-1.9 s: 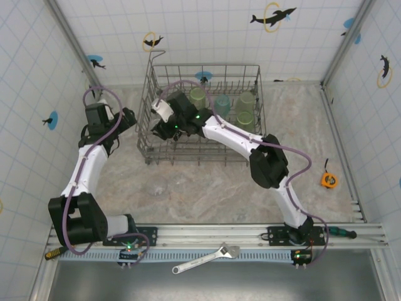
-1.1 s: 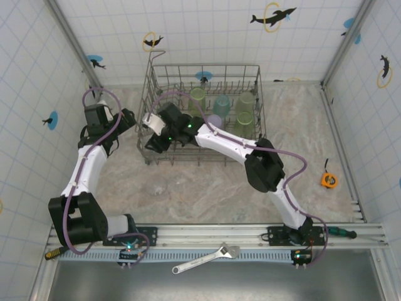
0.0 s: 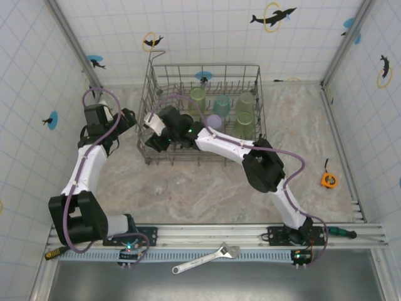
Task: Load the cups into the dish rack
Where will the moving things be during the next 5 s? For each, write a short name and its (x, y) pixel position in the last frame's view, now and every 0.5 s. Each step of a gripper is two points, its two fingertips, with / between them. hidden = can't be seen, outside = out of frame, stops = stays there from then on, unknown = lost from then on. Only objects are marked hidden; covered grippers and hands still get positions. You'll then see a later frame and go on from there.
clear plastic cup: (150, 139) (152, 142) (152, 144) stops
robot's left gripper: (117, 125)/(134, 114) (117, 125)/(134, 114) (117, 125)/(134, 114) (118, 125)/(134, 114) (119, 127)/(135, 115) (119, 127)/(135, 115) (119, 128)/(135, 116) (116, 130)/(133, 118) (106, 133)/(124, 121) (107, 141)/(121, 132) (111, 140)/(122, 133)
robot's right gripper: (147, 144)/(155, 132) (149, 146)/(157, 133) (149, 147)/(157, 134) (148, 147)/(160, 130) (145, 145)/(158, 129) (145, 147)/(158, 130) (150, 141)/(164, 122) (170, 147)/(185, 127) (197, 148)/(213, 130) (209, 150)/(225, 135) (212, 151)/(228, 136)

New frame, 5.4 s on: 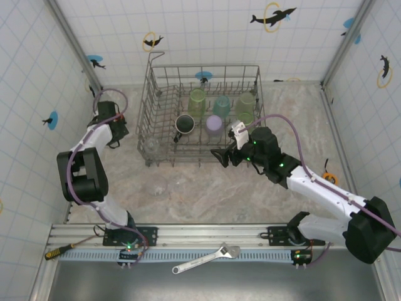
clear plastic cup: (117, 100) (117, 100) (117, 100) (118, 98) (127, 92) (142, 88) (159, 89) (171, 93) (180, 96) (187, 98) (188, 98)
robot's left gripper: (117, 135)/(117, 135) (115, 136)/(115, 136) (114, 120)/(115, 120) (119, 105)/(120, 105) (125, 92)/(125, 92) (146, 91)/(146, 91) (159, 92)/(159, 92) (171, 96)/(171, 96) (181, 98)/(181, 98) (187, 102)/(187, 102) (185, 101)/(190, 103)
robot's right gripper: (212, 151)/(228, 136) (212, 150)/(228, 136) (211, 151)/(227, 138) (207, 151)/(223, 138) (203, 150)/(220, 140) (194, 121)/(210, 118) (189, 105)/(203, 105) (188, 93)/(197, 96) (189, 87)/(194, 94) (192, 85)/(194, 93) (193, 85)/(195, 92)

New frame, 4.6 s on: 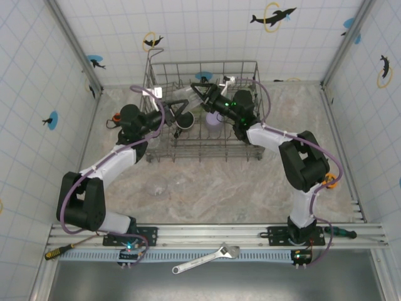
clear plastic cup: (187, 98) (189, 98) (184, 86) (166, 99) (160, 108) (157, 116) (156, 119) (155, 122) stops
robot's left gripper: (188, 102)/(188, 102) (181, 101)/(191, 103) (162, 89)/(178, 89) (124, 94)/(144, 86) (120, 102)/(137, 92) (123, 112)/(140, 102) (124, 113)/(140, 103) (125, 113)/(141, 103) (125, 113)/(141, 103) (125, 114)/(141, 104) (121, 114)/(138, 103)
robot's right gripper: (192, 85)/(194, 93) (193, 85)/(195, 92) (188, 73)/(194, 78) (164, 93)/(176, 90) (154, 107)/(165, 98) (153, 118)/(162, 107) (148, 120)/(157, 109) (147, 125)/(159, 110) (144, 121)/(158, 105) (151, 108)/(168, 93) (162, 104)/(181, 91)

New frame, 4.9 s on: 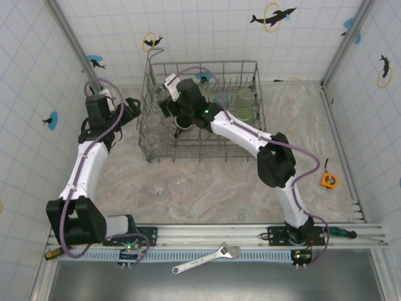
clear plastic cup: (157, 186) (157, 186) (157, 186) (157, 186) (157, 186) (157, 186) (158, 186) (161, 184) (169, 174) (179, 159) (185, 146)
robot's left gripper: (121, 113)/(138, 102) (121, 122)/(138, 111) (128, 144)/(145, 133) (136, 161)/(154, 152) (140, 176)/(157, 168) (141, 180)/(155, 174) (146, 183)/(154, 180) (151, 186)/(152, 186) (159, 179)/(159, 178) (167, 160)/(168, 159) (172, 148)/(173, 148)
robot's right gripper: (159, 102)/(178, 88) (172, 109)/(192, 95) (198, 116)/(218, 105) (207, 116)/(227, 107) (210, 116)/(230, 108) (212, 115)/(232, 108) (214, 113)/(234, 107) (215, 114)/(235, 109) (220, 119)/(240, 114) (224, 119)/(244, 115) (224, 119)/(244, 116)

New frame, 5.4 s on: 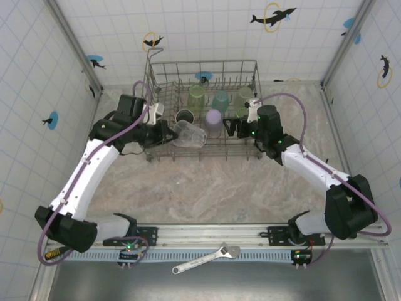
clear plastic cup: (189, 135) (191, 119) (194, 103) (196, 99) (198, 95) (201, 91) (203, 89) (204, 89) (206, 88) (201, 86) (186, 86)
robot's left gripper: (176, 137)/(177, 137) (181, 120)/(181, 119) (181, 106)/(182, 106) (186, 99)/(187, 99) (190, 98)/(191, 98) (192, 95)/(192, 94) (195, 94)/(195, 94) (197, 96)/(197, 95) (196, 97)/(197, 90) (177, 82)/(179, 70) (140, 77)/(150, 64)
robot's right gripper: (224, 120)/(244, 118) (224, 120)/(243, 117) (228, 116)/(247, 115) (226, 106)/(239, 109) (219, 94)/(225, 99) (212, 89)/(216, 94) (212, 84)/(212, 90) (212, 85)/(211, 89) (215, 83)/(216, 87) (215, 79)/(219, 82) (192, 76)/(202, 75)

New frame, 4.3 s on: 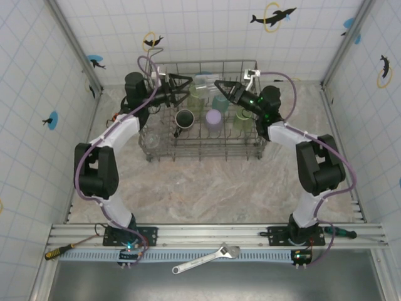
clear plastic cup: (207, 85) (192, 86) (177, 86) (168, 94) (161, 99) (158, 101) stops
robot's left gripper: (190, 93)/(192, 80) (155, 75)/(160, 63) (127, 83)/(141, 72) (127, 97)/(144, 86) (129, 106)/(146, 96) (130, 106)/(146, 96) (130, 106)/(146, 96) (130, 106)/(146, 96) (130, 106)/(146, 96) (130, 106)/(146, 96) (127, 108)/(143, 98)
robot's right gripper: (216, 82)/(219, 85) (204, 76)/(211, 77) (176, 81)/(188, 77) (168, 92)/(180, 86) (160, 101)/(171, 94) (156, 102)/(167, 94) (159, 104)/(170, 96) (157, 107)/(168, 99) (154, 106)/(168, 97) (153, 102)/(170, 93) (153, 86)/(173, 75)

